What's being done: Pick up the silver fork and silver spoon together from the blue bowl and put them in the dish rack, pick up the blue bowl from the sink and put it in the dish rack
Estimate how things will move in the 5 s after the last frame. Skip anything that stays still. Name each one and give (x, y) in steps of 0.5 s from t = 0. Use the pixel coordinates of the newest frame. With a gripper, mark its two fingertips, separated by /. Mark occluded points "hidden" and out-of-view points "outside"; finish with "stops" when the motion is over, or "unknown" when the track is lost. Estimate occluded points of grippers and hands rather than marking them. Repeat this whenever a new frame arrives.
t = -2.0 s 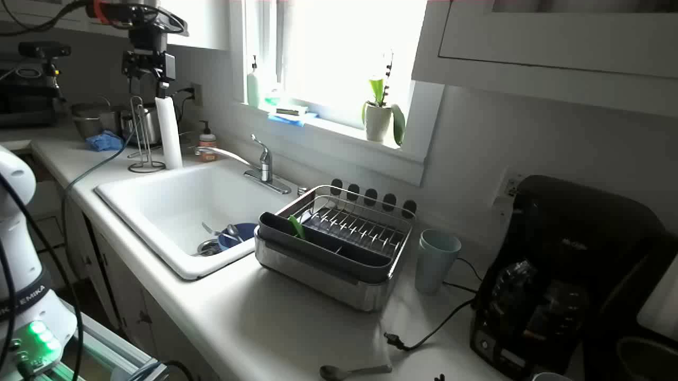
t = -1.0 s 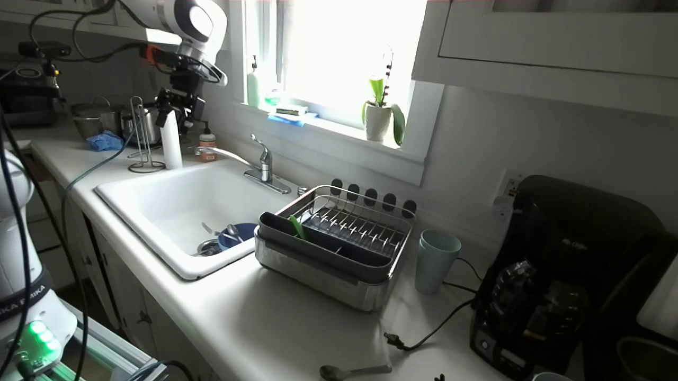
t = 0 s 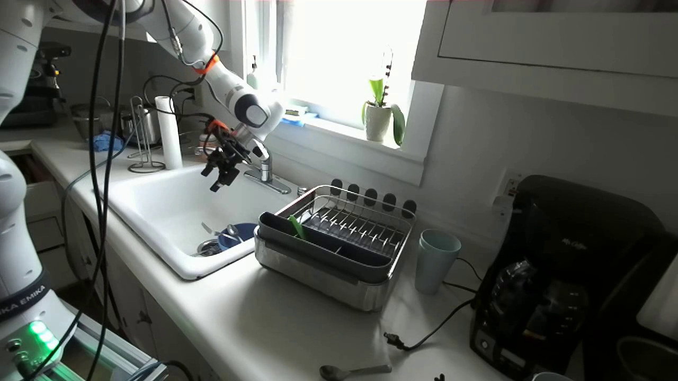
gripper: (213, 190)/(204, 176) (217, 196)/(210, 182) (222, 207)/(217, 194) (229, 232)/(225, 218) (235, 240)/(234, 226) (236, 242)/(238, 227) (235, 245)/(238, 230) (238, 245)/(240, 235) stops

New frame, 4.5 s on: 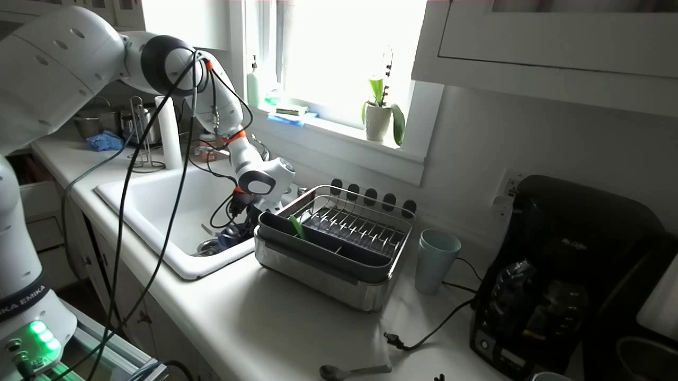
silver fork: (221, 234) (222, 234) (223, 234) (223, 233) (221, 221) (218, 209) (206, 202) (197, 203) (201, 198) (205, 185) (209, 172)
silver spoon: (238, 234) (237, 234) (236, 235) (235, 234) (230, 223) (226, 211) (213, 206) (202, 208) (206, 201) (210, 189) (214, 176)
gripper: (240, 243)/(242, 236) (238, 241)/(239, 237) (234, 242)/(235, 238) (237, 240)/(237, 237) (233, 234)/(233, 232) (228, 218)/(228, 216) (212, 209)/(212, 207) (199, 212)/(199, 211) (204, 207)/(204, 205) (211, 189)/(211, 187) (215, 186)/(214, 184)

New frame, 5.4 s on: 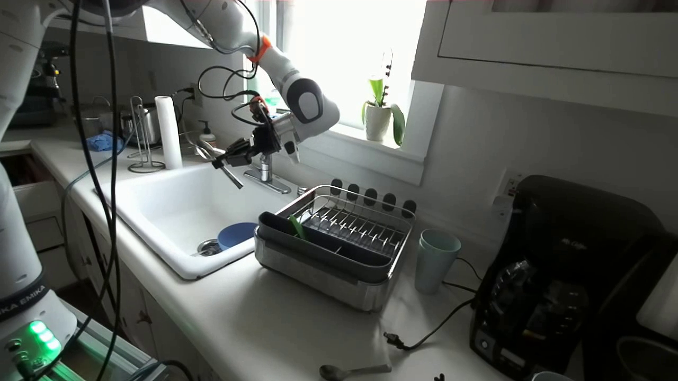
silver fork: (212, 161) (221, 158) (229, 156) (232, 160) (240, 165) (248, 173) (256, 184) (261, 207) (262, 213) stops
silver spoon: (217, 165) (226, 161) (233, 158) (235, 162) (243, 167) (252, 175) (258, 186) (268, 215) (270, 222) stops
gripper: (214, 167)/(214, 165) (222, 162)/(223, 160) (225, 161)/(227, 159) (228, 165)/(230, 163) (236, 171)/(239, 169) (245, 177)/(247, 176) (252, 190)/(254, 189) (257, 195)/(258, 194) (259, 196)/(262, 194) (260, 181)/(264, 175) (259, 175)/(259, 165)

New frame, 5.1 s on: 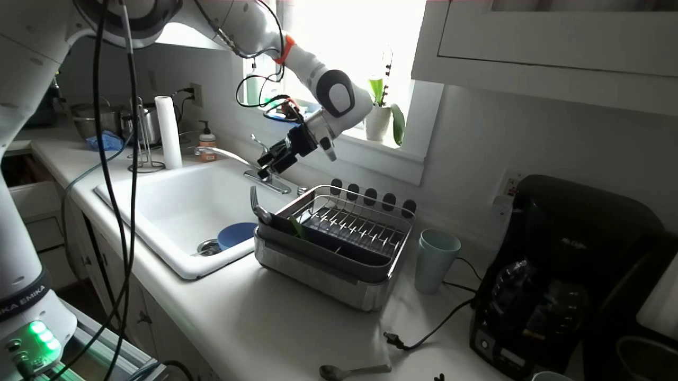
gripper: (259, 177)/(259, 166) (258, 181)/(257, 169) (245, 185)/(244, 176) (242, 201)/(241, 188) (246, 209)/(243, 195) (248, 218)/(245, 204) (255, 228)/(250, 214) (257, 231)/(250, 219) (260, 236)/(252, 223) (265, 237)/(255, 226) (258, 234)/(250, 221)

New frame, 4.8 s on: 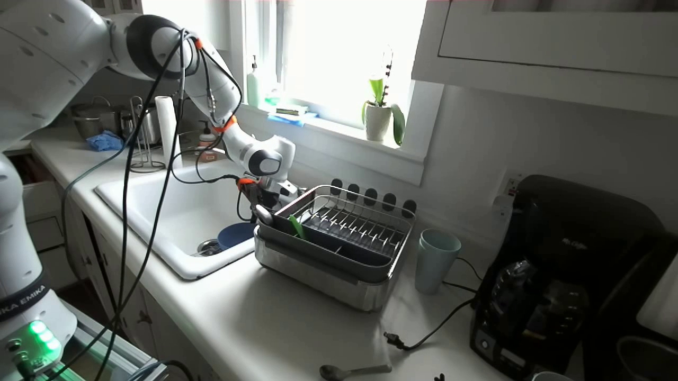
gripper: (262, 235)/(253, 223) (254, 234)/(248, 220) (251, 235)/(246, 220) (249, 232)/(246, 223) (251, 230)/(248, 220) (251, 226)/(250, 224) (250, 226)/(249, 225) (246, 226)/(246, 225) (240, 227)/(240, 225) (235, 237)/(233, 230) (238, 242)/(234, 230)

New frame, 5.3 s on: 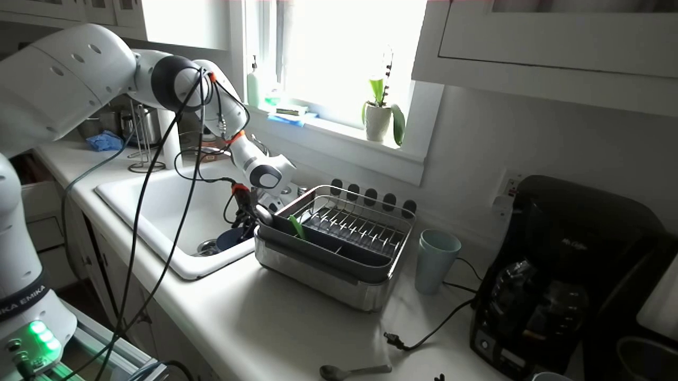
blue bowl: (238, 244) (239, 244) (240, 244) (242, 237) (237, 232) (238, 229) (239, 217) (239, 210) (246, 200) (259, 183) (271, 165)
gripper: (239, 242)/(234, 229) (237, 241)/(235, 235) (237, 237)/(236, 235) (239, 226)/(239, 226) (232, 224)/(232, 223) (231, 224)/(231, 223) (231, 207)/(231, 206) (230, 197)/(229, 196) (233, 193)/(232, 193) (241, 171)/(240, 171) (252, 153)/(251, 153)

